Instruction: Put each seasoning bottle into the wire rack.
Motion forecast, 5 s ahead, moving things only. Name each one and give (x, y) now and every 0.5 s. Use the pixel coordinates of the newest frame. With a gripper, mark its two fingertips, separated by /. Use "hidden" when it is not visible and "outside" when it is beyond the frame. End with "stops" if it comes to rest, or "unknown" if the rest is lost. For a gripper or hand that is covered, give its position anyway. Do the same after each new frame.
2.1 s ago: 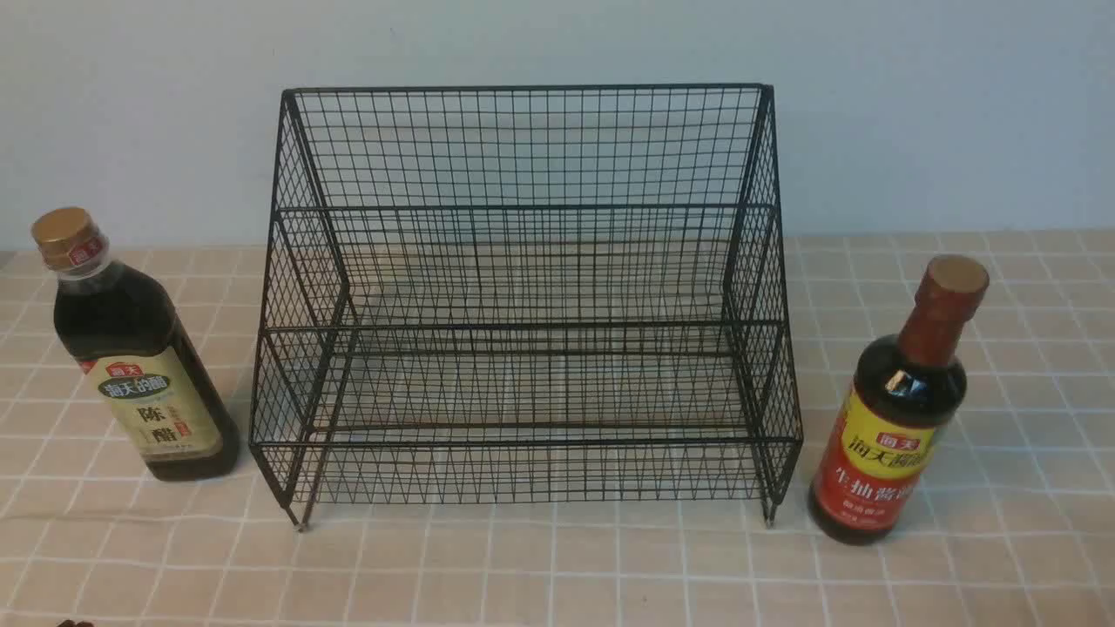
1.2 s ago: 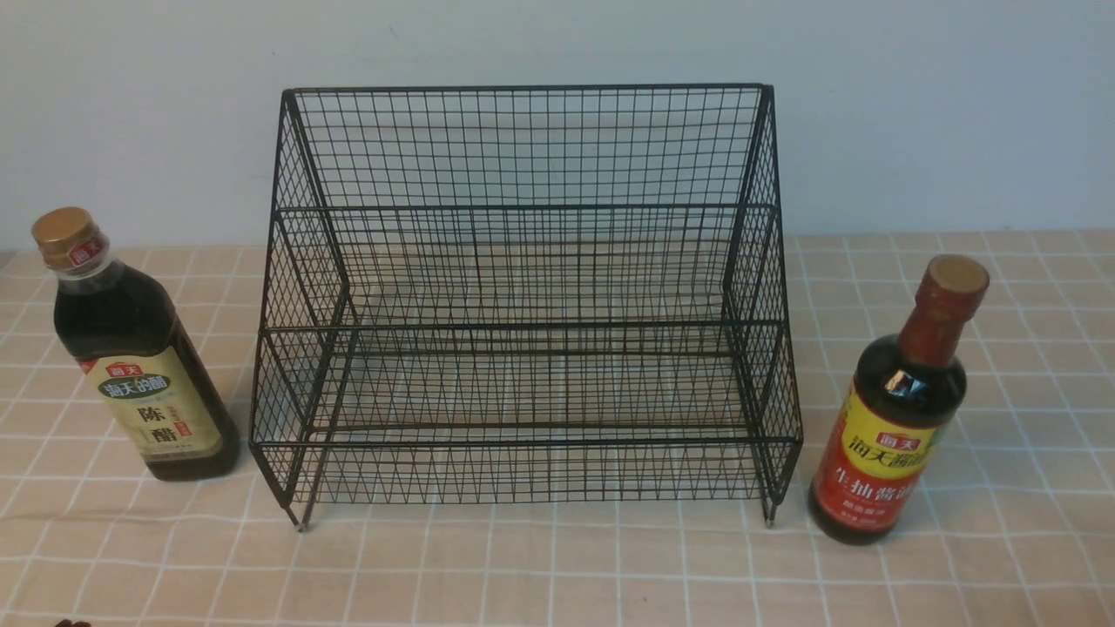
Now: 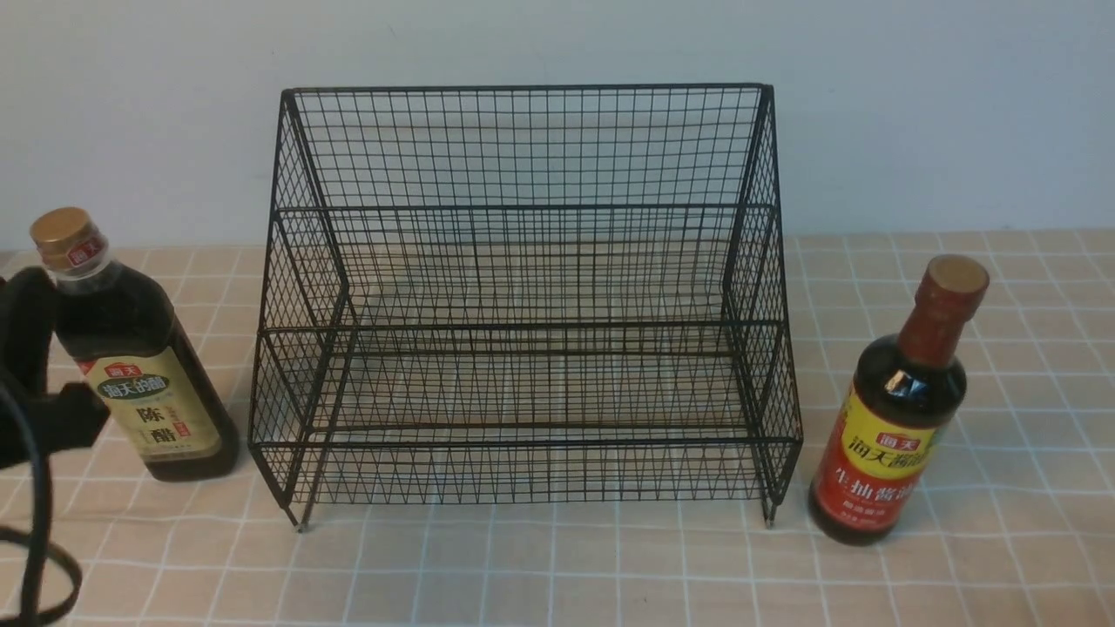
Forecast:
dark vinegar bottle with cream label: (139, 354) (139, 354) (131, 354) (85, 202) (193, 201) (287, 250) (319, 287) (349, 312) (367, 324) stops
robot's left gripper: (18, 281)/(56, 279) outside/(82, 189) (58, 234)/(110, 228) outside outside (215, 56)/(267, 53) (281, 131)/(329, 132) (327, 179)/(371, 184) (335, 187)/(393, 203) (287, 105)/(354, 125) (272, 412)/(272, 412)

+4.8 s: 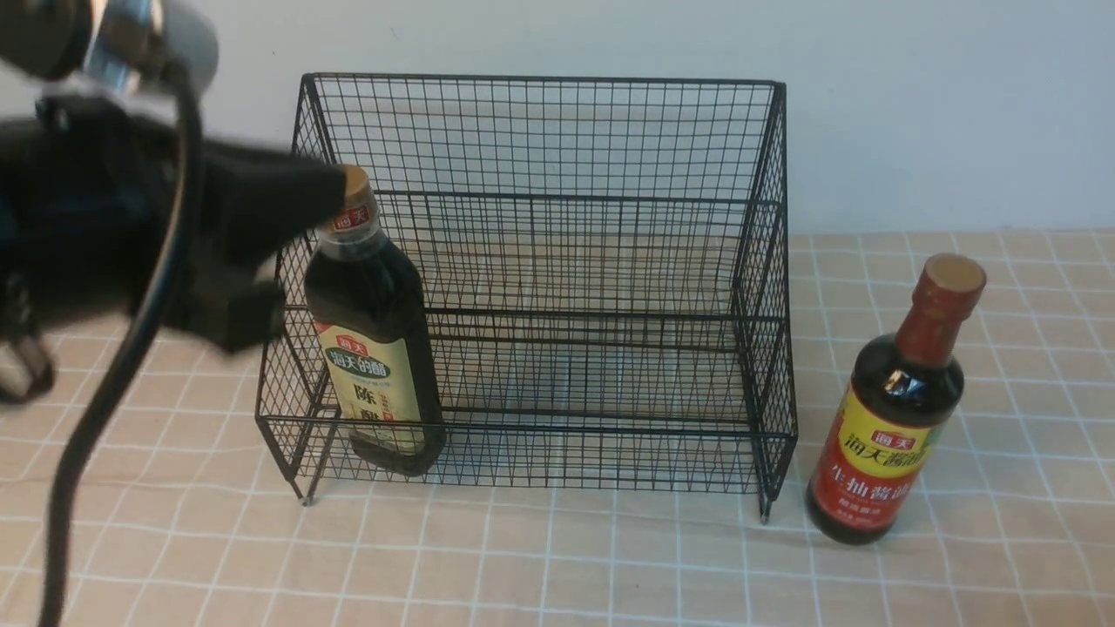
robot's left gripper: (325, 192)/(334, 196) (57, 450)/(57, 450) (140, 459)/(140, 459) (338, 401)/(338, 401) (384, 390)/(384, 390) (388, 361)/(388, 361) (313, 349)/(313, 349) (139, 467)/(139, 467) (34, 467)/(34, 467) (41, 623)/(41, 623) outside

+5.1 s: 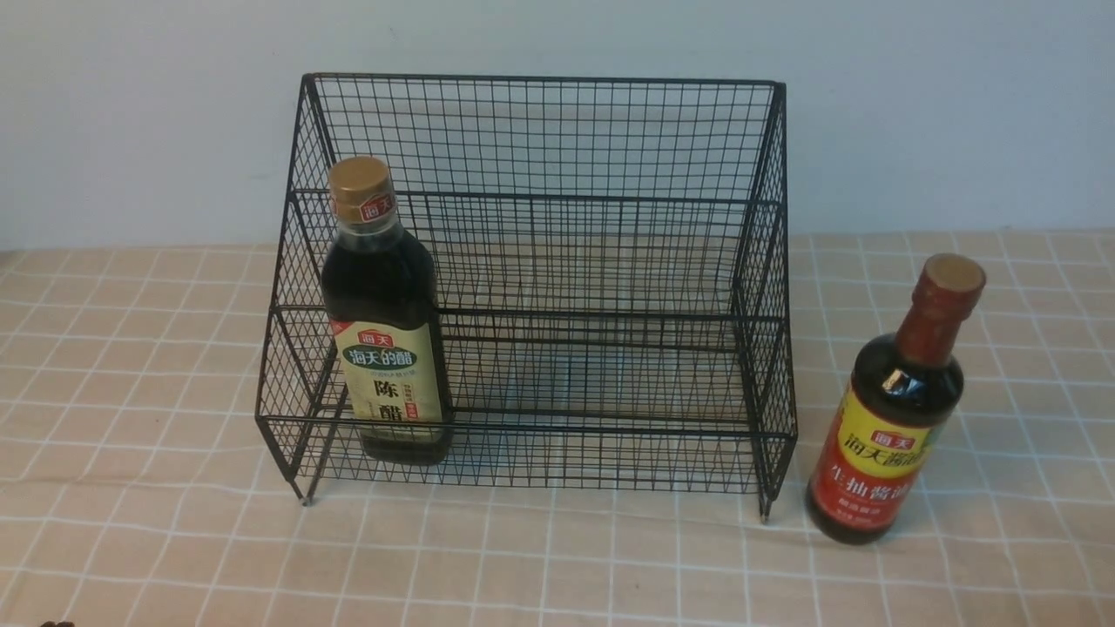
soy sauce bottle with red-yellow label: (894, 408) (894, 408) (894, 408) (894, 408) (894, 408) (894, 408) (894, 408) (909, 382) (938, 277) (884, 159) (728, 120)
robot's right gripper: outside outside outside outside outside (994, 195)/(1038, 177) (898, 295)/(967, 265) (887, 321)/(918, 306) (924, 173)/(959, 149) outside outside

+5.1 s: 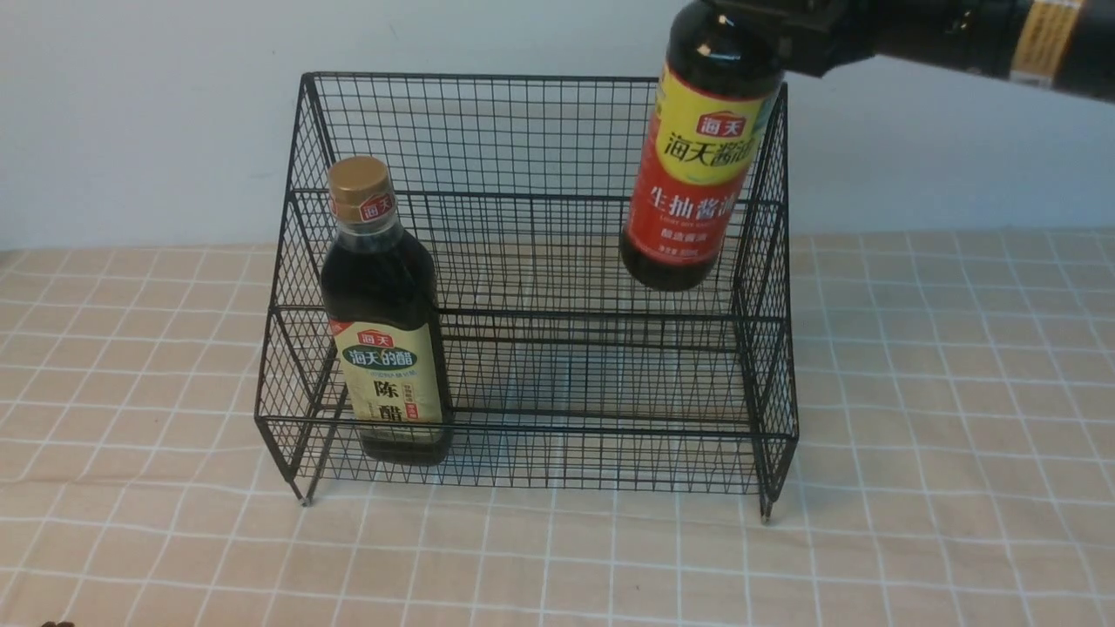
soy sauce bottle with red-yellow label: (707, 115) (707, 166) (695, 203) (681, 239) (669, 270) stops
robot's right gripper: outside (677, 32)/(705, 18) (661, 104)/(686, 85) (645, 169)/(667, 154) (657, 131)/(693, 104) outside outside outside outside outside outside

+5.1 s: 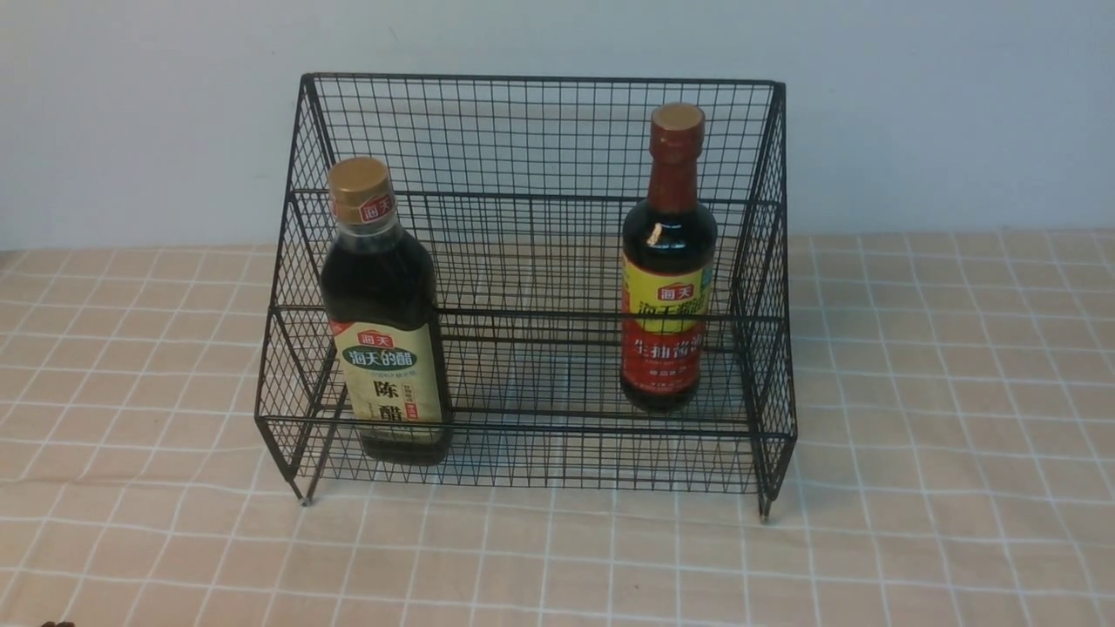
robot's right gripper: outside (986, 252)/(987, 252) (933, 271)/(933, 271) (966, 108)/(966, 109) outside outside outside outside outside outside outside

